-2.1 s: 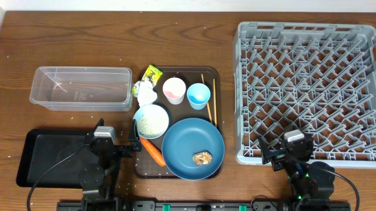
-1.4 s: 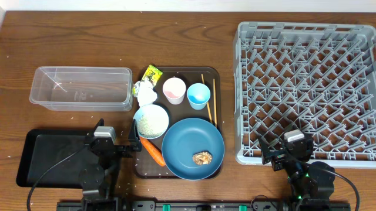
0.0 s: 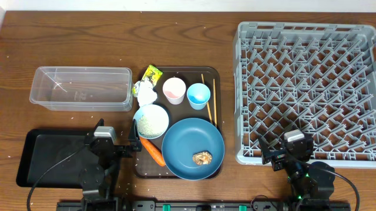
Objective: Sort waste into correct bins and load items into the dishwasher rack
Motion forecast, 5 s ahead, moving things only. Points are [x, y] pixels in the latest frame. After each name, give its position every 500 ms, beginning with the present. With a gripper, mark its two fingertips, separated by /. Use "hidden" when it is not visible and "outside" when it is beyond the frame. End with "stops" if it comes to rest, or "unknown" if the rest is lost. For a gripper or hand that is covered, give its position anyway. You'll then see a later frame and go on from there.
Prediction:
pink cup: [175, 90] [175, 90] [175, 90] [175, 90] [175, 90] [175, 90] [174, 87] [173, 80] [178, 84] [187, 96] [188, 99]
left gripper: [101, 119]/[135, 120] [100, 114]/[134, 116] [98, 109]/[134, 111] [107, 99]/[137, 103] [146, 81]/[153, 89] [164, 80]/[169, 92] [172, 74]/[173, 89] [168, 70]/[170, 85] [173, 73]/[174, 88] [184, 80]/[183, 95] [186, 82]/[185, 98]
right gripper: [260, 138]/[292, 125] [260, 130]/[294, 117] [261, 122]/[296, 109] [260, 108]/[293, 96] [253, 87]/[263, 76] [249, 91]/[245, 75] [258, 87]/[259, 69] [260, 83]/[265, 64] [245, 94]/[247, 67] [218, 113]/[212, 77] [203, 119]/[198, 81]

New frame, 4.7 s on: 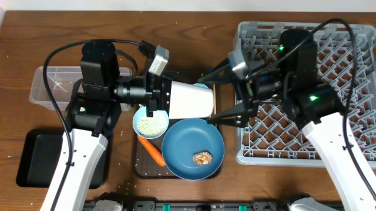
pink cup: [191, 100] [186, 99] [182, 97] [181, 93] [221, 87] [270, 80] [327, 84] [342, 100] [343, 112] [339, 115] [339, 115]
left gripper: [188, 83]/[187, 98] [185, 81]/[184, 97] [183, 79]/[181, 96] [181, 76]/[179, 92] [180, 72]/[180, 89] [179, 69]/[183, 86] [179, 66]/[184, 84] [176, 73]/[179, 83] [172, 78]/[174, 85] [183, 81]/[184, 91] [189, 87]/[190, 95]
right gripper: [207, 121]/[199, 80] [199, 117]/[198, 82] [192, 114]/[197, 83] [189, 114]/[196, 79] [224, 106]/[234, 76] [268, 96]/[282, 72] [318, 95]/[338, 81] [335, 101]/[353, 90] [346, 109]/[345, 94] [320, 97]/[309, 77] [295, 86]/[289, 67]

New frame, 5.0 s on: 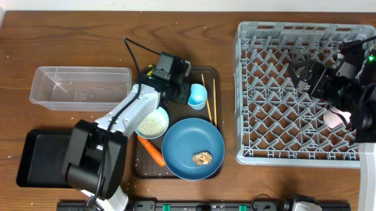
light blue cup: [196, 97] [192, 85] [192, 85] [195, 97] [199, 92] [288, 92] [372, 100] [372, 109] [370, 110] [368, 112] [367, 115]
left gripper: [189, 87]/[190, 95] [183, 76]/[186, 81] [184, 74]/[186, 80] [190, 81]/[189, 90] [188, 73]/[186, 95] [185, 69]/[189, 89] [182, 69]/[192, 83] [182, 69]/[192, 83] [180, 69]/[191, 81] [177, 75]/[188, 85] [173, 100]/[178, 112]
right gripper: [295, 86]/[289, 67] [283, 95]/[269, 75] [249, 109]/[238, 80] [204, 118]/[207, 81] [201, 110]/[210, 80] [285, 102]/[296, 81] [361, 97]/[373, 83] [370, 103]/[375, 94] outside outside [340, 73]/[331, 56]

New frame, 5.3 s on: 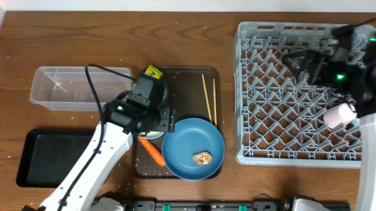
crumpled white napkin: hidden [146, 93] [146, 93] hidden hidden hidden hidden hidden hidden [103, 92] hidden
yellow-green foil wrapper: [148, 80] [148, 80] [148, 80] hidden hidden [150, 82] [150, 82] [150, 82] [150, 82] [150, 82] [129, 85]
left gripper: [169, 109]/[169, 126] [166, 106]/[167, 122] [160, 93]/[162, 109] [149, 86]/[151, 99] [145, 88]/[147, 95] [138, 83]/[140, 89] [132, 80]/[135, 86] [135, 79]/[138, 87] [143, 79]/[146, 90] [151, 79]/[154, 92] [129, 80]/[132, 91]
right gripper: [297, 79]/[283, 58] [280, 83]/[269, 66] [275, 84]/[265, 68] [273, 83]/[263, 71] [273, 84]/[263, 72] stops

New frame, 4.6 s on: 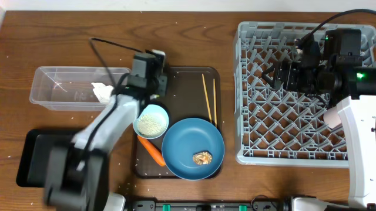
yellow-green foil wrapper: [150, 82] [123, 86] hidden hidden [113, 88] stops
dark blue plate: [193, 149] [193, 149] [193, 149] [193, 149] [193, 143] [192, 135] [194, 134] [195, 136] [194, 140] [193, 143] [193, 149]
brown food scrap: [202, 158] [202, 158] [202, 158] [202, 158] [195, 144] [185, 123] [185, 122] [185, 124] [184, 127] [183, 130] [183, 134]
left gripper: [153, 79]/[155, 93] [123, 80]/[127, 90] [127, 87]/[132, 101] [154, 101]/[157, 118] [170, 115]/[170, 126] [167, 118]/[168, 123] [166, 118]/[167, 123] [166, 118]/[167, 123] [165, 119]/[167, 124] [165, 119]/[167, 124] [165, 115]/[167, 121]

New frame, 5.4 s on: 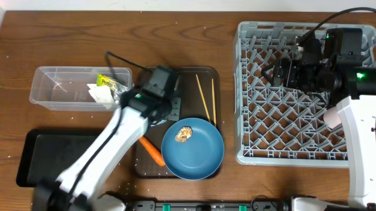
light blue bowl: [152, 109] [111, 124] [79, 139] [67, 143] [68, 143] [69, 143] [70, 143] [113, 97] [215, 86] [267, 91] [272, 103]
white rice: hidden hidden [82, 149] [75, 162] [78, 165] stops
left gripper: [169, 110]/[170, 115] [125, 115]/[127, 120] [82, 126]/[86, 130] [63, 137]/[68, 137] [63, 138]/[68, 138] [63, 139]/[68, 138] [63, 139]/[68, 138] [112, 97]/[116, 100] [215, 90]/[218, 94] [268, 94]/[270, 97] [273, 102]/[274, 106]
right gripper: [273, 84]/[262, 72] [273, 84]/[262, 72] [273, 84]/[262, 72] [273, 84]/[262, 72] [273, 83]/[262, 71] [272, 83]/[262, 70] [271, 80]/[261, 67] [274, 73]/[266, 59] [306, 71]/[299, 57] [315, 72]/[308, 60] [315, 75]/[307, 62]

